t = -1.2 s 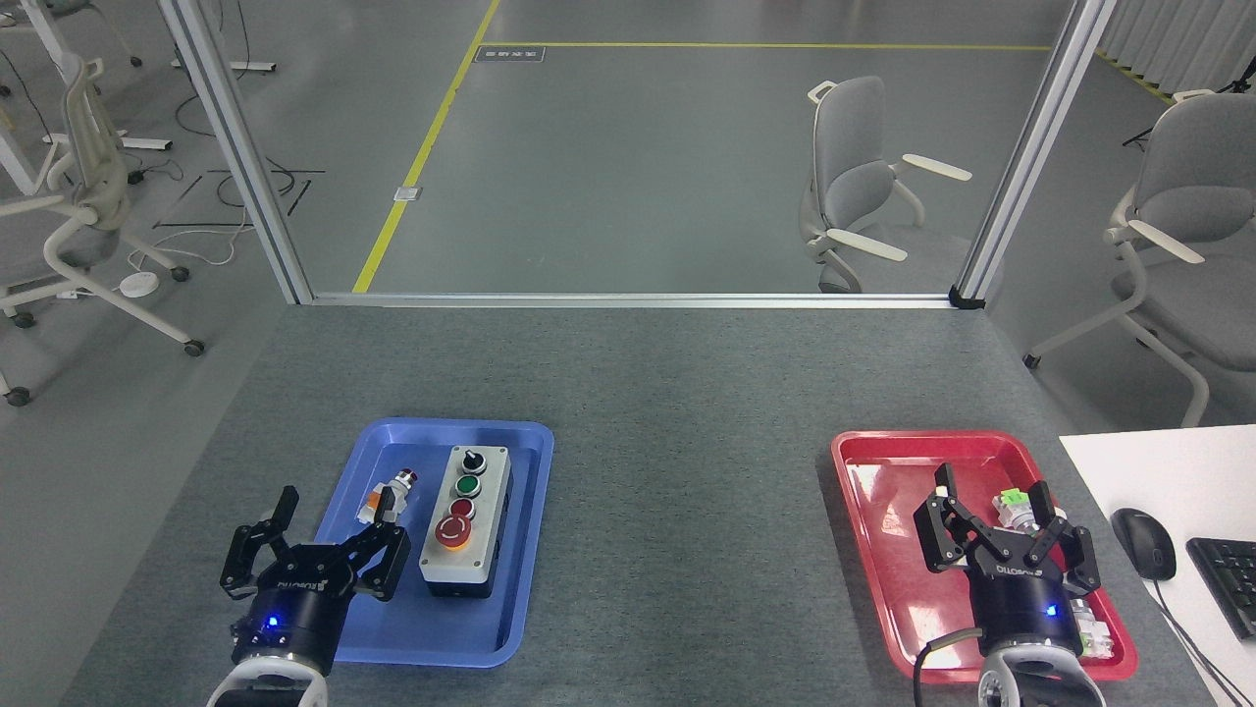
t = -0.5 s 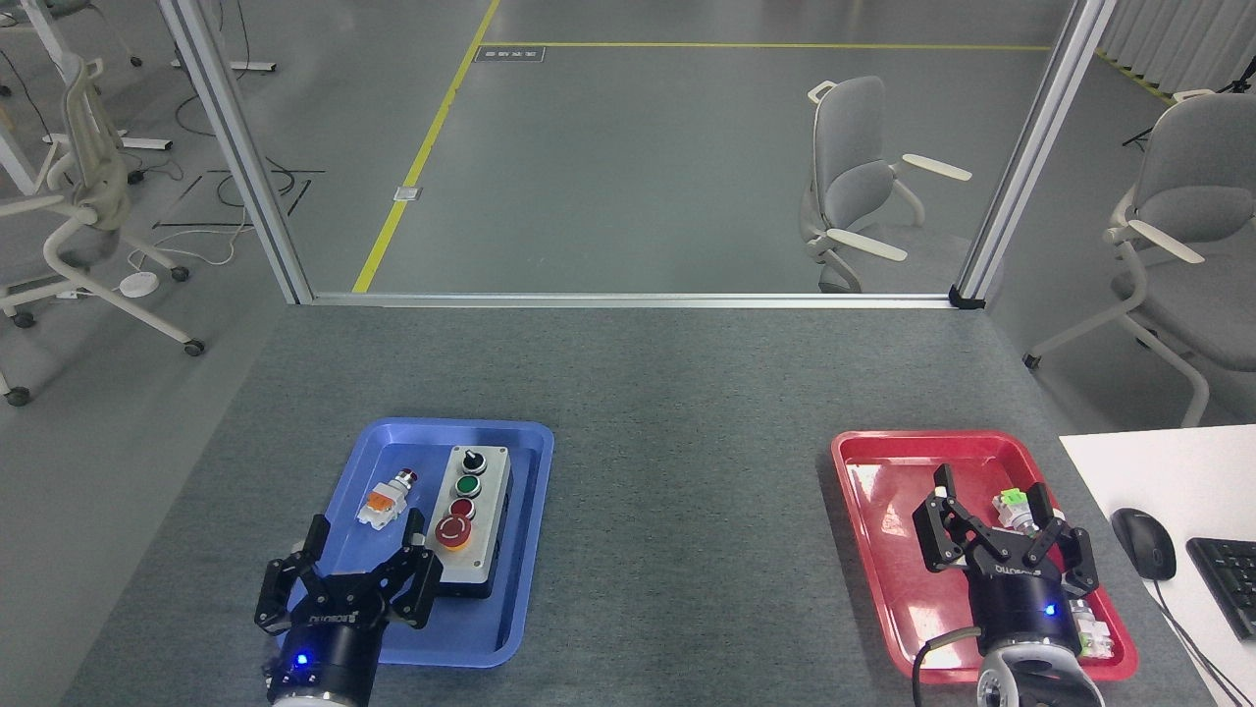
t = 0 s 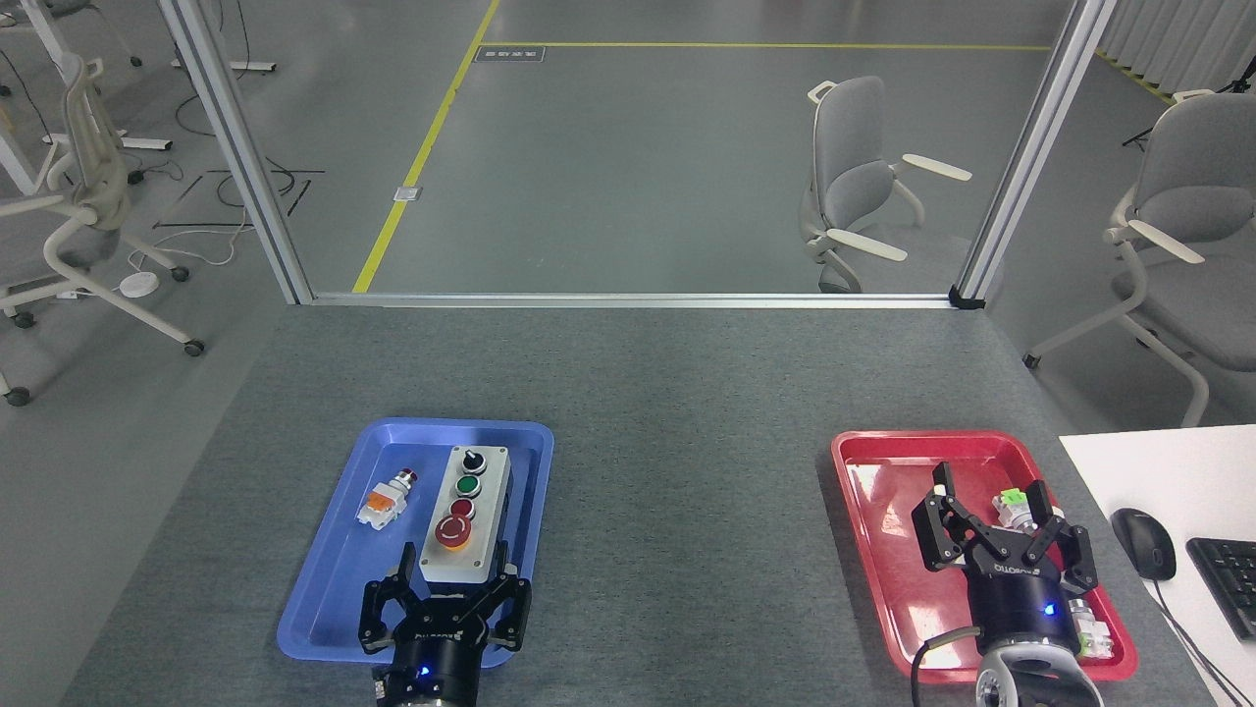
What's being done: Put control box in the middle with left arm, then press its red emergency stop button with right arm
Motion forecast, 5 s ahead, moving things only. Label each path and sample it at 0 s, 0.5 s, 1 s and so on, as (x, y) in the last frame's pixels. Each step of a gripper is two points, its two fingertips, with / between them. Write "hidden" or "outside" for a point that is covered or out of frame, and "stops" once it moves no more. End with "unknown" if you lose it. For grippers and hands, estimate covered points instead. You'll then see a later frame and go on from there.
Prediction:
grey control box with buttons: (465, 520) (465, 520) (465, 520) (464, 517) (464, 507) (535, 480) (640, 461) (712, 500) (730, 535) (720, 548) (716, 554)
robot's left gripper: (407, 548)/(492, 543) (415, 560)/(496, 554) (407, 555)/(486, 549) (404, 555)/(481, 549) (447, 529)/(448, 529) (450, 473)/(450, 473) (640, 482)/(640, 482) (702, 507)/(702, 507) (709, 543)/(709, 543) (665, 545)/(721, 586) (676, 556)/(742, 601)

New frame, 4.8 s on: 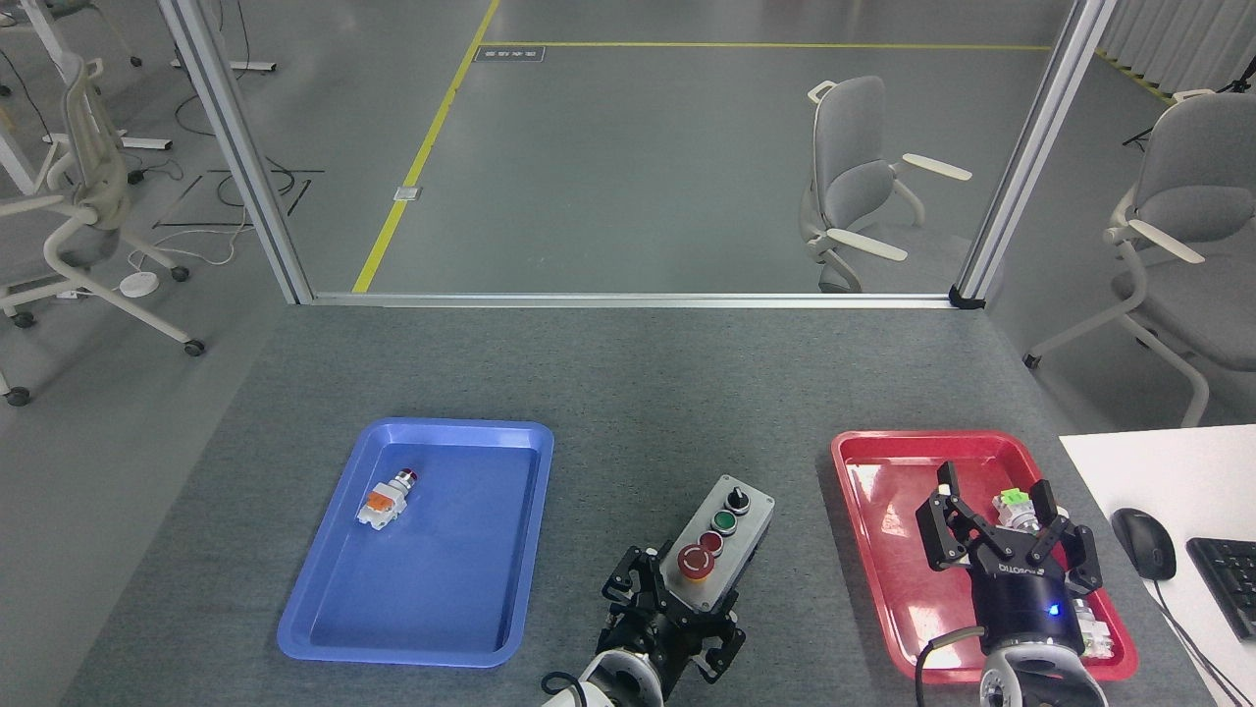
robot's left gripper: (667, 543)/(730, 588) (644, 577)/(713, 618) (509, 568)/(587, 601) (320, 469)/(410, 471) (271, 452)/(359, 442) (245, 446)/(333, 433) (243, 423)/(328, 417) (292, 453)/(372, 443) (338, 494)/(413, 482) (357, 507)/(430, 496) (354, 509)/(427, 497)
robot's right gripper: (1031, 482)/(946, 467) (961, 444)/(933, 444) (835, 459)/(835, 459) (674, 503)/(674, 503) (693, 534)/(693, 534) (724, 556)/(724, 556) (724, 560)/(724, 560) (716, 539)/(716, 539) (690, 557)/(690, 557) (680, 575)/(680, 575) (763, 473)/(717, 508)

